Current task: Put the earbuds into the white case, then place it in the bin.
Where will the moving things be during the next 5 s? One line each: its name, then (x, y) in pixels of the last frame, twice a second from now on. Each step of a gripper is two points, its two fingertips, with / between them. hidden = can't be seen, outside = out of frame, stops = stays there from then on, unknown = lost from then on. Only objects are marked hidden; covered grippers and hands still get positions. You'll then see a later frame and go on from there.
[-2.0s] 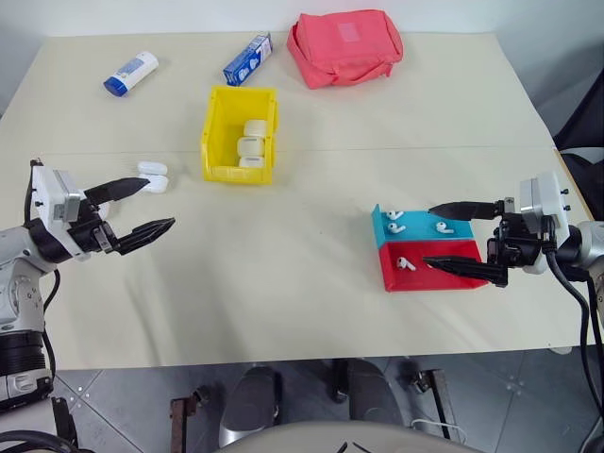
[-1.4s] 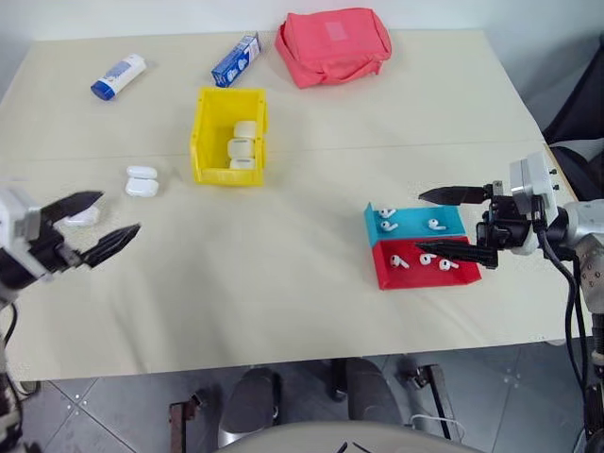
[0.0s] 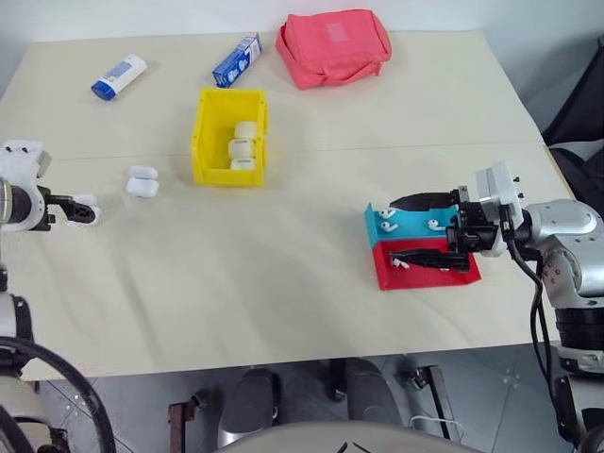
white earbud charging case: (82, 210) (87, 208) (89, 205) (121, 159) (257, 150) (317, 197) (334, 216) (343, 226) stops
white earbud: (448, 265) (451, 267) (453, 268) (453, 268) hidden (461, 271) stops
white earbud: (388, 226) (391, 228) (394, 228) (394, 228) (395, 229) (401, 229) stops
white earbud: (436, 225) (439, 226) (442, 227) (442, 227) (443, 228) (449, 230) stops
red and blue tray: (422, 246) (424, 247) (427, 248) (427, 248) (428, 248) (435, 249) stops
left gripper: (90, 210)/(95, 216) (96, 209)/(105, 216) (100, 207)/(110, 214) (128, 168)/(142, 176) (258, 143)/(273, 183) (319, 185)/(324, 233) (335, 202)/(339, 250) (343, 211)/(348, 261) stops
right gripper: (390, 205)/(390, 254) (393, 204)/(393, 253) (395, 201)/(394, 251) (408, 195)/(404, 244) (427, 214)/(419, 265) (464, 258)/(443, 303) (467, 263)/(456, 293) (465, 262)/(453, 290) (462, 262)/(454, 285) (458, 262)/(452, 280) (457, 263)/(450, 280)

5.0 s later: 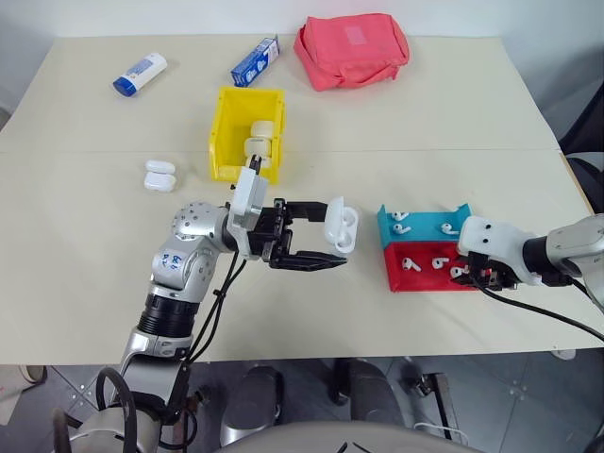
white earbud charging case: (341, 226) (337, 215) (332, 186) (337, 169) (350, 184) (363, 199) (362, 206) (361, 215) (360, 213) (354, 201) (347, 192)
white earbud: (459, 273) (456, 268) (448, 257) (432, 232) (405, 207) (377, 182) (370, 184) (369, 198) (371, 203) (364, 193) (358, 183)
left gripper: (342, 212)/(347, 261) (338, 202)/(345, 249) (333, 176)/(342, 222) (338, 163)/(348, 206) (351, 176)/(359, 220) (364, 189)/(370, 234) (362, 196)/(368, 241) (362, 203)/(365, 249) (362, 201)/(364, 247) (355, 191)/(361, 236) (348, 183)/(355, 226)
right gripper: (457, 263)/(450, 280) (454, 261)/(451, 277) (446, 250)/(442, 265) (429, 223)/(424, 238) (403, 197)/(398, 213) (378, 171)/(372, 187) (369, 172)/(362, 189) (368, 186)/(363, 204) (374, 192)/(368, 212) (391, 182)/(382, 209) (502, 243)/(468, 282)

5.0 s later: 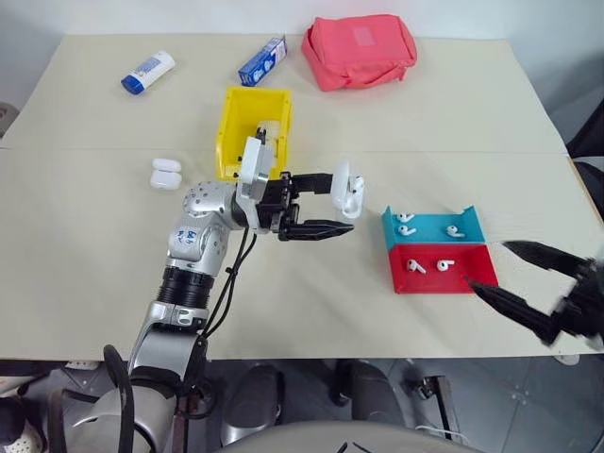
right gripper: (502, 243)/(468, 282) (578, 314)/(531, 349) (524, 234)/(489, 279) (483, 217)/(459, 248) (455, 208)/(437, 229) (452, 209)/(435, 230) (445, 210)/(429, 231) (442, 213)/(426, 237) (462, 207)/(445, 229) (466, 219)/(451, 239) (466, 223)/(456, 239)

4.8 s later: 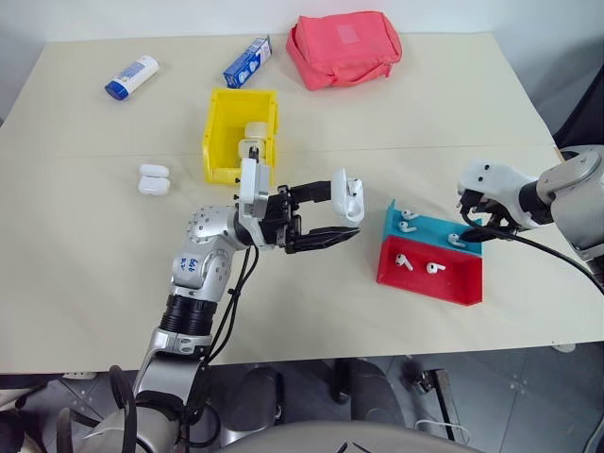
white earbud charging case: (347, 197) (347, 196) (348, 196) (348, 195) (344, 195) (337, 192) (331, 189) (330, 189) (330, 189) (328, 192) (326, 195)
white earbud: (355, 187) (355, 186) (355, 185) (355, 184) (351, 184) (342, 181) (337, 177) (336, 177) (335, 178) (334, 180) (332, 183)
left gripper: (347, 190)/(361, 230) (347, 189)/(361, 228) (348, 188)/(361, 227) (348, 188)/(361, 226) (344, 187)/(358, 226) (336, 184)/(351, 222) (330, 182)/(345, 219) (329, 182)/(345, 218) (329, 183)/(344, 219) (327, 185)/(343, 222) (326, 187)/(341, 224)
right gripper: (470, 221)/(459, 238) (461, 226)/(451, 242) (459, 226)/(451, 239) (464, 219)/(453, 231) (459, 208)/(442, 222) (428, 206)/(410, 225) (413, 209)/(396, 229) (409, 213)/(397, 230) (408, 216)/(398, 234) (407, 218)/(397, 235) (402, 222)/(396, 233)

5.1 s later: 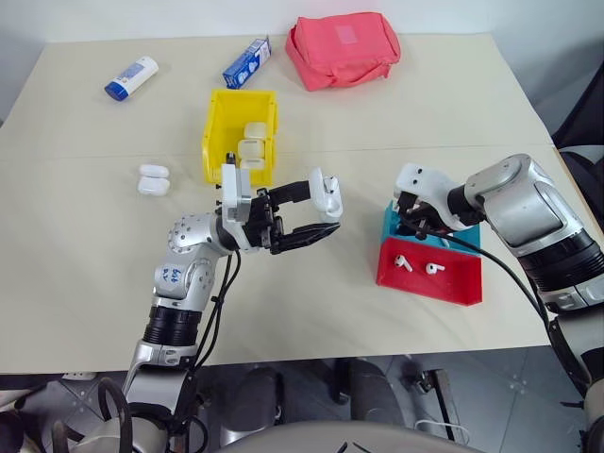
white earbud charging case: (326, 195) (327, 202) (341, 200) (350, 204) (348, 207) (346, 210) (349, 210) (353, 211) (351, 208) (348, 205) (344, 210)
white earbud: (331, 184) (333, 192) (349, 192) (359, 195) (357, 197) (356, 199) (359, 201) (362, 203) (360, 200) (357, 197) (355, 203)
white earbud: hidden hidden (407, 187) (369, 202) (360, 208) (350, 213) (354, 216) (359, 218) (356, 217) (353, 216) (349, 223)
left gripper: (326, 188)/(341, 225) (327, 193)/(339, 233) (342, 192)/(349, 233) (351, 194)/(357, 237) (350, 197)/(356, 239) (348, 199)/(355, 242) (351, 201)/(356, 242) (354, 202)/(357, 243) (351, 198)/(353, 240) (348, 194)/(350, 236) (346, 197)/(343, 240)
right gripper: (401, 223)/(395, 232) (408, 214)/(403, 225) (404, 178)/(398, 195) (368, 193)/(362, 211) (359, 198)/(353, 216) (350, 204)/(344, 220) (353, 207)/(348, 223) (358, 210)/(353, 225) (377, 209)/(368, 231) (395, 209)/(383, 237) (413, 211)/(396, 245)

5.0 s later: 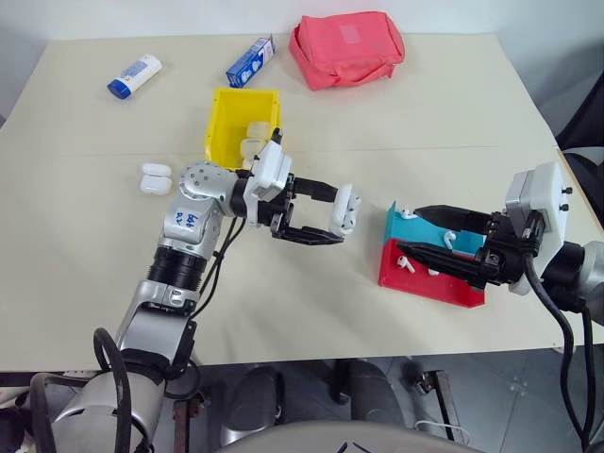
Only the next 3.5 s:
white earbud charging case: (344, 210) (345, 213) (346, 216) (346, 208) (336, 174) (280, 138) (244, 128) (235, 132)
left gripper: (346, 197)/(343, 240) (347, 198)/(343, 240) (348, 199)/(343, 240) (348, 191)/(344, 229) (335, 158)/(339, 197) (278, 131)/(291, 157) (243, 113)/(263, 149) (226, 142)/(245, 187)
right gripper: (413, 211)/(396, 245) (400, 212)/(388, 235) (387, 213)/(380, 224) (405, 209)/(401, 220) (477, 223)/(467, 266) (489, 220)/(473, 266) (492, 215)/(478, 261) (495, 218)/(485, 263)

